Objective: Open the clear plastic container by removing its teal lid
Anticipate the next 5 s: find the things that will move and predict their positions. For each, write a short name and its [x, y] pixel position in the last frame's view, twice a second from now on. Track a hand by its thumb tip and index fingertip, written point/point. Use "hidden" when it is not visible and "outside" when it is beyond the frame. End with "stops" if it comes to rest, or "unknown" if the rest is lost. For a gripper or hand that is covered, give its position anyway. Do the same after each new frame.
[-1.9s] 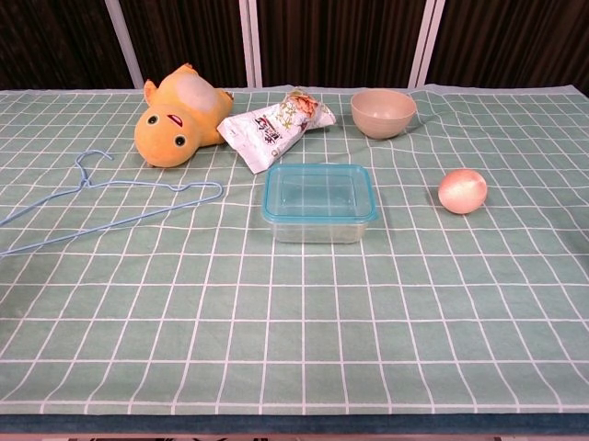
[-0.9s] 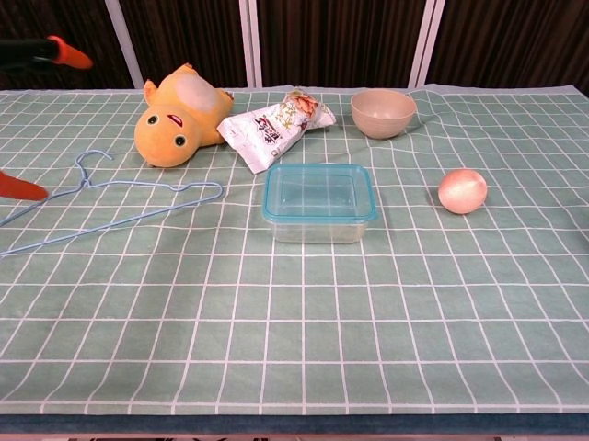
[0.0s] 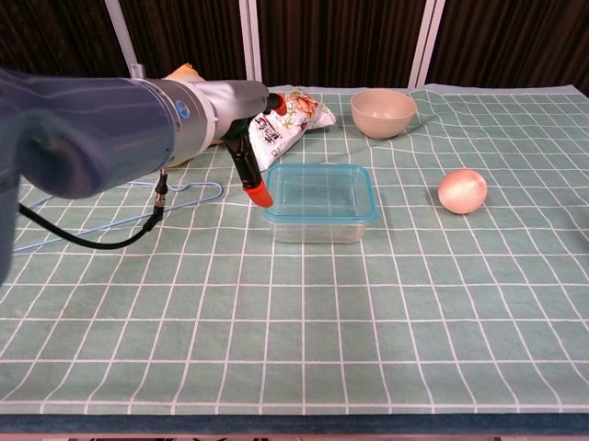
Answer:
teal plastic lid: [318, 193] [318, 193] [328, 189] [331, 184] [317, 195] [325, 218] [337, 234] [341, 237] [342, 236] [342, 235] [338, 233]
clear plastic container: [318, 206] [318, 206] [327, 202] [329, 199] [313, 209] [322, 231] [334, 247] stops
left robot hand: [270, 205]/[283, 113] [300, 229]/[310, 145] [325, 237]/[333, 158] [318, 234]/[341, 157] [293, 244]/[340, 165] [297, 266]/[352, 187] [307, 282]/[364, 203] [311, 286]/[368, 207] stops
right robot hand: outside outside outside outside outside outside [513, 300]/[491, 169] [438, 303]/[432, 182] [403, 295]/[407, 181] [380, 288]/[392, 176] [379, 282]/[396, 174]

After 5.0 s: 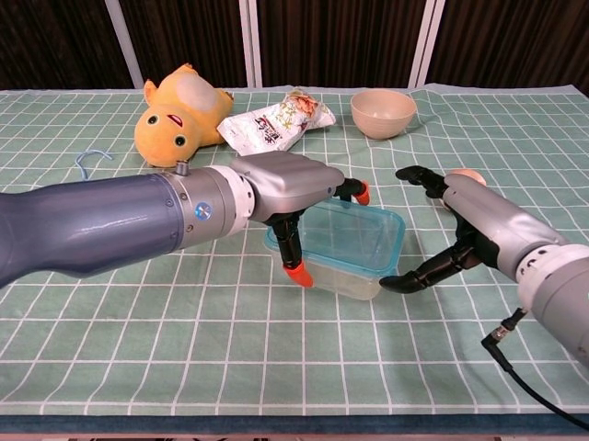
teal plastic lid: [338, 233] [335, 232] [336, 235] [336, 236] [336, 238] [334, 237] [330, 232] [335, 235] [331, 234] [335, 231] [341, 222]
left robot hand: [311, 286]/[364, 204] [309, 284]/[362, 202] [309, 287]/[362, 205] [310, 289]/[363, 207] [310, 291]/[363, 210] [308, 291]/[363, 212] [305, 289]/[363, 213] [314, 290]/[366, 212] [314, 292]/[369, 215] [321, 296]/[377, 217] [324, 290]/[384, 206]
right robot hand: [379, 282]/[396, 174] [384, 281]/[400, 173] [384, 284]/[401, 178] [382, 284]/[401, 180] [379, 284]/[402, 183] [375, 276]/[405, 176] [370, 260]/[408, 159] [375, 269]/[406, 161] [363, 260]/[399, 150] [365, 250]/[401, 140] [377, 237]/[398, 162]

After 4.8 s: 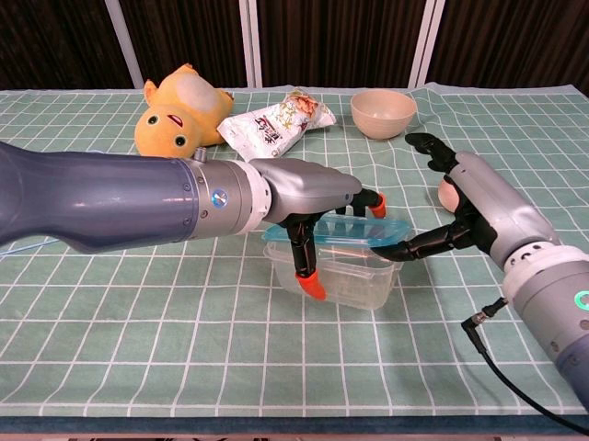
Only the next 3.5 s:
teal plastic lid: [338, 230] [346, 209] [363, 207] [368, 206] [379, 181] [394, 146] [453, 145] [486, 173]
clear plastic container: [337, 261] [341, 244] [341, 254] [341, 252] [339, 257] [332, 266] stops
left robot hand: [324, 299]/[381, 218] [323, 277]/[387, 188] [315, 274]/[377, 180] [304, 243]/[367, 147] [281, 220]/[343, 120] [249, 191]/[312, 84] [201, 166]/[261, 52] [157, 155]/[215, 39]
right robot hand: [371, 247]/[406, 138] [387, 222]/[386, 199] [410, 217]/[402, 210] [415, 166]/[396, 171] [429, 139]/[411, 146] [447, 101]/[427, 108] [499, 99]/[479, 107] [483, 155]/[500, 88]

